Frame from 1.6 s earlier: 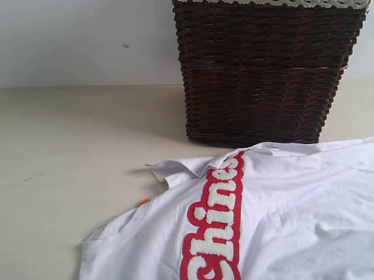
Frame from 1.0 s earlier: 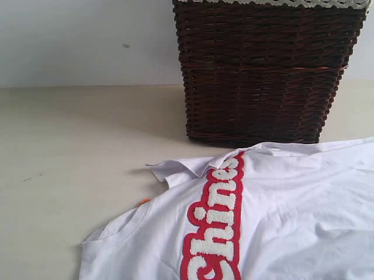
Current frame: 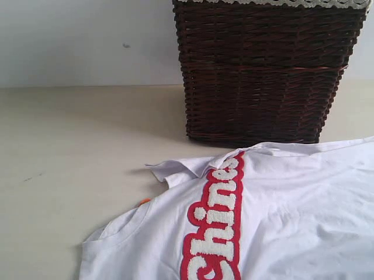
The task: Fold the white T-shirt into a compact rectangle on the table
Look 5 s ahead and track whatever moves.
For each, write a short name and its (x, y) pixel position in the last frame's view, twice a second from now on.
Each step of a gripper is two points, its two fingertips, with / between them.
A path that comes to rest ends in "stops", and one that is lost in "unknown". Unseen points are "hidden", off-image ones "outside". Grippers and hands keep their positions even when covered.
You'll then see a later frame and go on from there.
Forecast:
white T-shirt with red lettering: (260, 219) (267, 221) (271, 222) stops

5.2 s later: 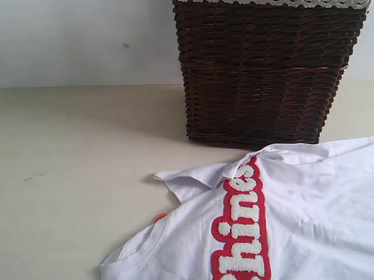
robot's left gripper: outside outside (121, 161)/(121, 161) (172, 176)/(170, 204) (195, 150)/(193, 174) (197, 172)/(196, 194) (196, 173)/(196, 175) (192, 150)/(193, 163) (197, 154)/(198, 180) (205, 159)/(205, 169) (205, 162)/(206, 181)

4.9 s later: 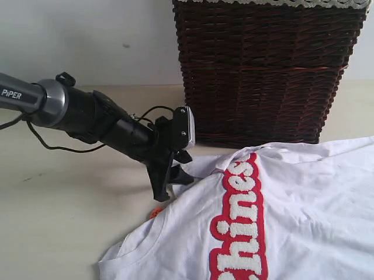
white T-shirt with red lettering: (269, 219) (261, 214) (251, 207) (239, 205) (231, 207) stops
robot's left gripper: (205, 160)/(205, 181) (197, 155)/(198, 156) (172, 108)/(172, 110) (157, 77)/(157, 79) (142, 104)/(142, 106) (147, 64)/(163, 87) (90, 124)/(107, 130) (118, 168)/(135, 175) (120, 165)/(134, 173) (125, 180)/(127, 181) (115, 151)/(115, 152)

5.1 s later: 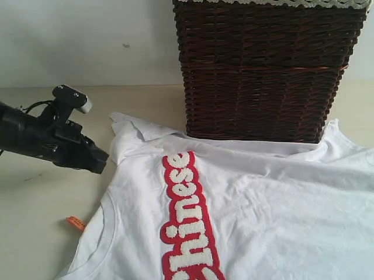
white T-shirt with red lettering: (231, 208) (231, 208) (231, 208) (232, 209) (235, 211) stops
robot's left gripper: (119, 151)/(121, 152) (123, 153)/(138, 160) (128, 175)/(142, 182) (136, 182)/(137, 183) (167, 205)/(167, 207) (168, 168)/(180, 212) (92, 130)/(112, 145) (135, 120)/(135, 120) (159, 145)/(157, 162) (157, 123)/(154, 139) (166, 135)/(162, 151)

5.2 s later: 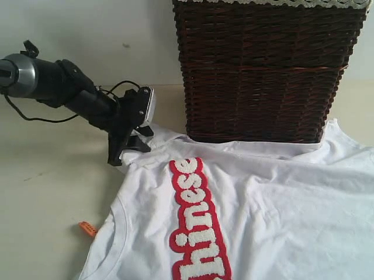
white T-shirt with red lettering: (236, 211) (235, 209) (236, 208) (230, 207) (228, 206) (228, 206) (228, 207) (224, 210) (224, 210) (231, 212) (239, 213)
robot's left gripper: (166, 130)/(162, 147) (167, 126)/(167, 127) (175, 109)/(175, 110) (165, 97)/(165, 98) (161, 74)/(177, 102) (125, 213)/(125, 213) (131, 244)/(131, 244) outside (158, 168)/(158, 168) (166, 201)/(166, 201) (197, 208)/(197, 210)

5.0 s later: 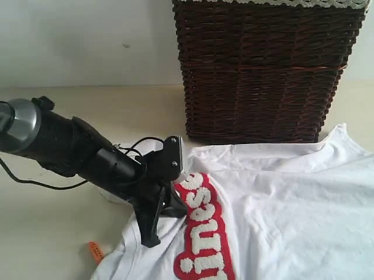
white T-shirt with red lettering: (239, 213) (239, 211) (238, 211) (238, 211) (239, 211) (234, 211) (232, 212) (228, 211) (225, 211) stops
robot's left gripper: (197, 212)/(197, 213) (154, 114)/(166, 129) (87, 166)/(85, 181) (125, 178)/(122, 200) (133, 176)/(133, 177) (110, 146)/(110, 147) (101, 163)/(100, 165) (107, 130)/(107, 132) (102, 122)/(105, 133) (118, 108)/(126, 122) (168, 125)/(172, 135)

